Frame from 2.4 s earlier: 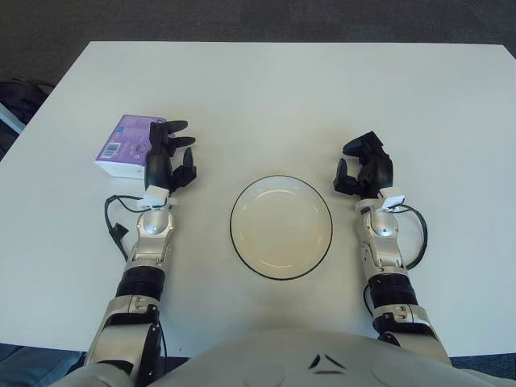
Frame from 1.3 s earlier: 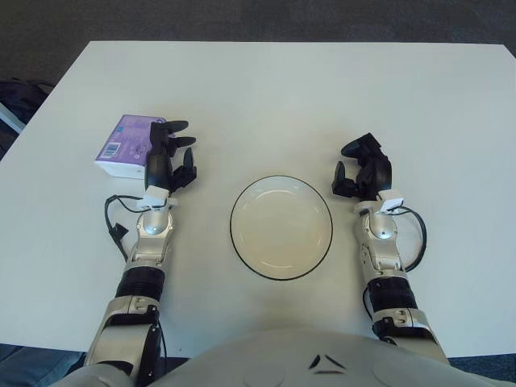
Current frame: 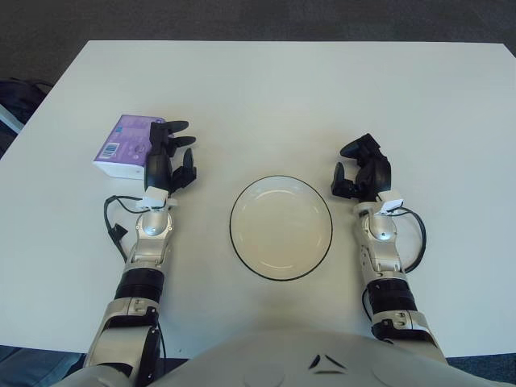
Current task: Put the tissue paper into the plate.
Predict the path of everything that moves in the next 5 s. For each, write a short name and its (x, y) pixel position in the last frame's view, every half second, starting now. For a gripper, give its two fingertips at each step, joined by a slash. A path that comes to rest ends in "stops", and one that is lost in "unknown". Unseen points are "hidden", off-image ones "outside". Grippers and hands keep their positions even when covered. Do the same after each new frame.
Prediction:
left gripper: (189, 148)/(189, 123) (194, 154)/(194, 125) (210, 169)/(213, 133) (220, 183)/(223, 137) (223, 190)/(223, 137) (194, 147)/(180, 81) (160, 114)/(135, 45) (130, 103)/(102, 37) (119, 110)/(91, 52) (137, 114)/(115, 72) (147, 115)/(132, 83)
right gripper: (339, 162)/(339, 153) (338, 161)/(339, 152) (337, 160)/(338, 152) (335, 160)/(336, 151) (332, 156)/(333, 147) (329, 150)/(329, 141) (326, 148)/(326, 139) (325, 148)/(325, 139) (325, 148)/(326, 140) (324, 145)/(325, 138) (323, 143)/(324, 137)

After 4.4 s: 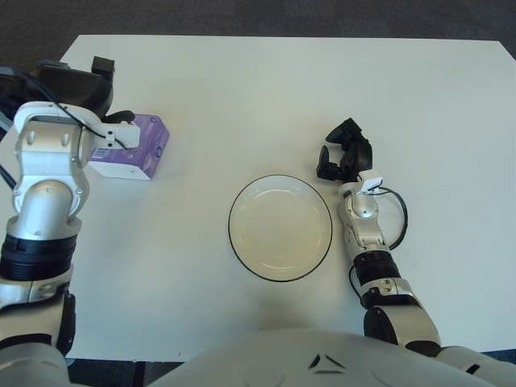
purple tissue pack: (127, 147) (127, 147) (127, 147) (127, 147) (127, 147) (127, 147) (128, 147) (128, 144) (129, 138) (132, 127) (135, 122)
left gripper: (134, 114)/(111, 69) (148, 114)/(131, 81) (143, 123)/(135, 94) (139, 127)/(134, 99) (134, 131)/(131, 106) (131, 135)/(128, 111) (133, 139)/(131, 116) (133, 139)/(131, 116) (136, 135)/(132, 112) (144, 126)/(136, 105) (149, 121)/(140, 100)

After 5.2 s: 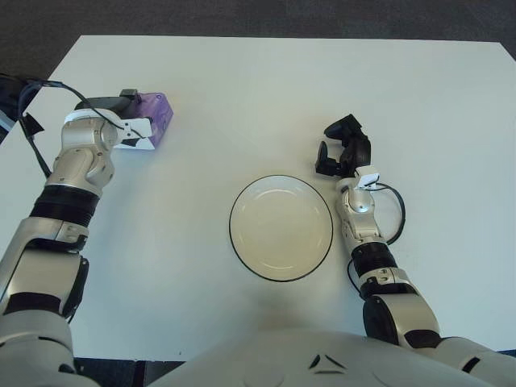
purple tissue pack: (135, 121) (139, 119) (140, 119) (143, 118) (169, 119) (196, 129) (205, 139) stops
left gripper: (151, 120)/(141, 99) (154, 120)/(144, 98) (155, 120)/(145, 98) (156, 124)/(150, 98) (171, 131)/(177, 99) (190, 143)/(206, 109) (197, 152)/(218, 120) (196, 155)/(218, 122) (192, 146)/(212, 108) (195, 129)/(210, 83) (201, 119)/(214, 68)

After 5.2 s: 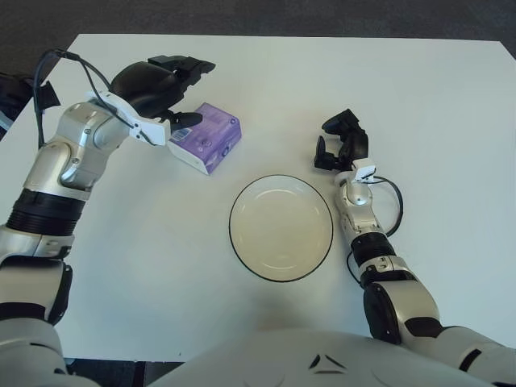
purple tissue pack: (204, 138) (204, 138) (203, 138) (202, 134) (200, 130) (198, 127) (198, 129) (202, 139) (207, 151) (209, 155) (209, 155)
left gripper: (202, 118)/(215, 65) (223, 127)/(229, 79) (219, 132)/(218, 102) (211, 129)/(207, 100) (203, 126)/(196, 94) (198, 123)/(187, 83) (203, 126)/(195, 85) (212, 139)/(212, 113) (218, 144)/(220, 123) (219, 147)/(223, 126) (216, 148)/(222, 124)

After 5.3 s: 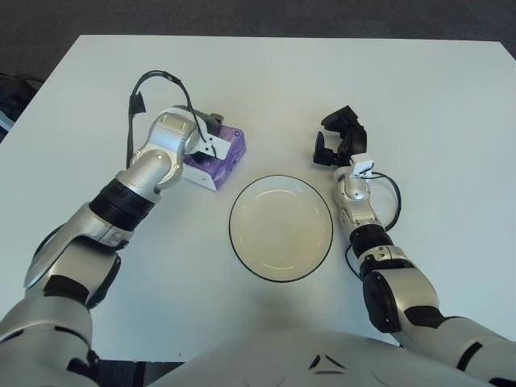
purple tissue pack: (210, 155) (210, 151) (210, 148) (211, 145) (211, 144) (212, 144) (212, 144) (212, 144) (212, 142) (210, 140) (208, 136)
left gripper: (214, 149)/(221, 123) (214, 147)/(219, 117) (216, 145)/(220, 115) (224, 142)/(220, 112) (228, 142)/(218, 110) (227, 142)/(219, 111) (226, 142)/(221, 112) (225, 141)/(222, 112) (222, 139)/(222, 111) (217, 134)/(218, 108) (210, 127)/(212, 103)

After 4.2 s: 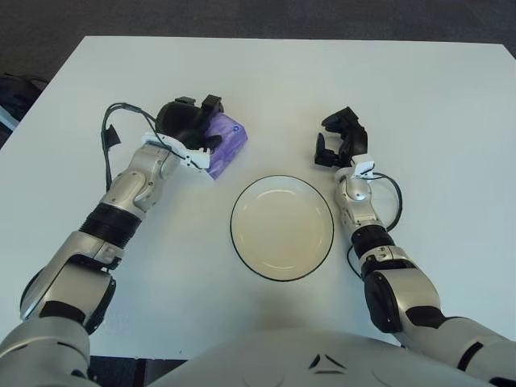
purple tissue pack: (211, 142) (209, 138) (212, 136) (219, 135) (224, 134) (229, 134) (237, 137) stops
left gripper: (221, 138)/(222, 110) (214, 131)/(216, 106) (211, 127)/(214, 103) (216, 125)/(220, 101) (220, 122)/(223, 98) (219, 115)/(221, 93) (215, 102)/(218, 84) (213, 94)/(216, 77) (215, 96)/(217, 79) (226, 105)/(225, 89) (242, 108)/(237, 86)

